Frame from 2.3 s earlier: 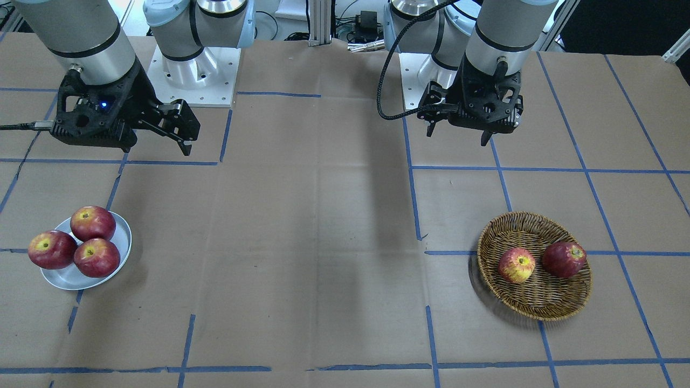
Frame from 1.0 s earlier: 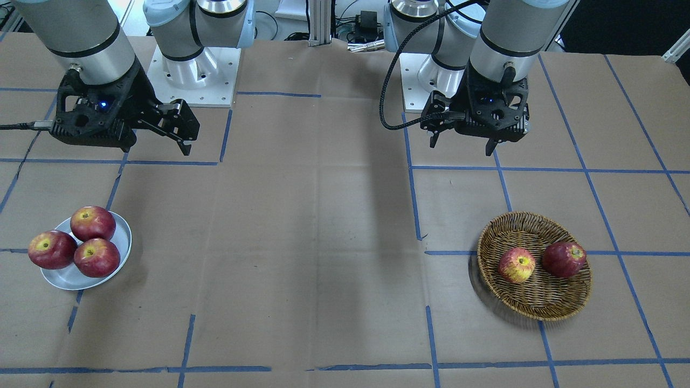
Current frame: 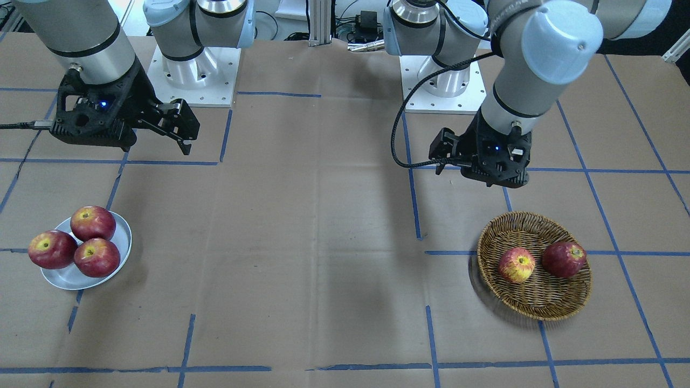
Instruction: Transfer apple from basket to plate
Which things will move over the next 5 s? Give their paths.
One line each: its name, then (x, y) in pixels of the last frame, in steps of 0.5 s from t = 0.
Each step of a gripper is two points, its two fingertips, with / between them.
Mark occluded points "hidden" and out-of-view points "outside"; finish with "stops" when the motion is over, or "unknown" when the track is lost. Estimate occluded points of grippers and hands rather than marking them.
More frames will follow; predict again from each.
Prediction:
red-yellow apple: (516, 265) (516, 265) (516, 265) (516, 265) (517, 266) (519, 266) (477, 248) (381, 228) (344, 237) (313, 244) (312, 245)
robot's left gripper: (486, 182)/(440, 171) (522, 230)/(482, 216) (534, 257)/(496, 244) (533, 270)/(496, 256) (528, 273)/(493, 260) (524, 270)/(499, 262) (489, 251)/(462, 247) (387, 229)/(360, 230) (335, 238)/(309, 238) (326, 245)/(300, 245) (323, 249)/(296, 248)

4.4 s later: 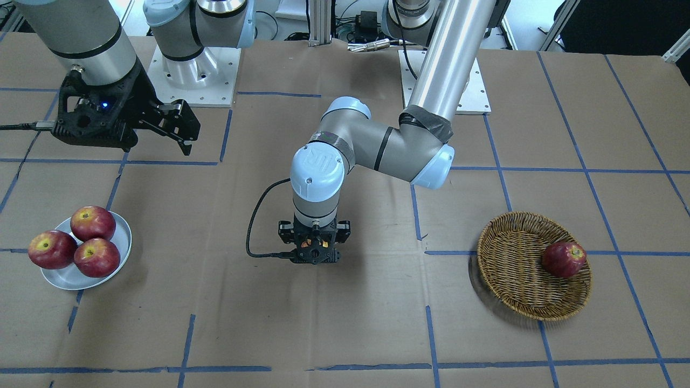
robot's left gripper: (327, 245)/(300, 245) (323, 249)/(297, 248) (323, 250)/(295, 249) (329, 247)/(288, 246) (369, 207)/(321, 202) (467, 150)/(415, 143) (492, 122)/(438, 115) stops
robot's right gripper: (187, 150)/(133, 147) (187, 150)/(133, 147) (187, 150)/(133, 147) (187, 150)/(133, 147) (187, 151)/(133, 148) (188, 158)/(134, 154) (248, 194)/(196, 189) (307, 230)/(260, 225) (321, 248)/(279, 244) (326, 252)/(287, 249) (330, 250)/(292, 247)

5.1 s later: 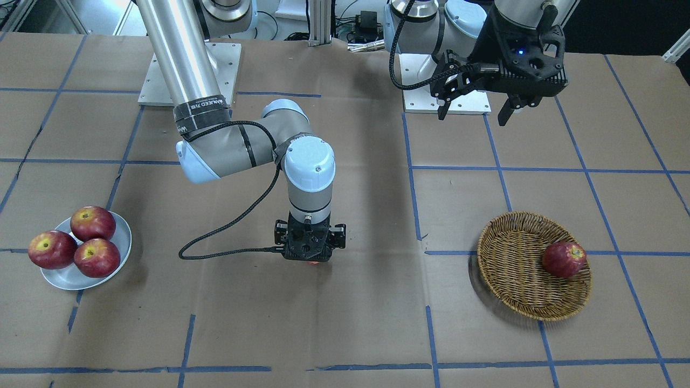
red-yellow apple: (312, 246) (266, 251) (219, 256) (129, 251) (76, 240) (60, 230) (58, 232) (60, 233) stops
robot's right gripper: (329, 250)/(292, 247) (320, 254)/(295, 252) (281, 260)/(254, 257) (151, 254)/(119, 255) (78, 234)/(47, 238) (77, 228)/(48, 232) (80, 234)/(50, 237) (86, 238)/(49, 243) (82, 226)/(33, 232) (101, 199)/(43, 207) (166, 163)/(110, 162)

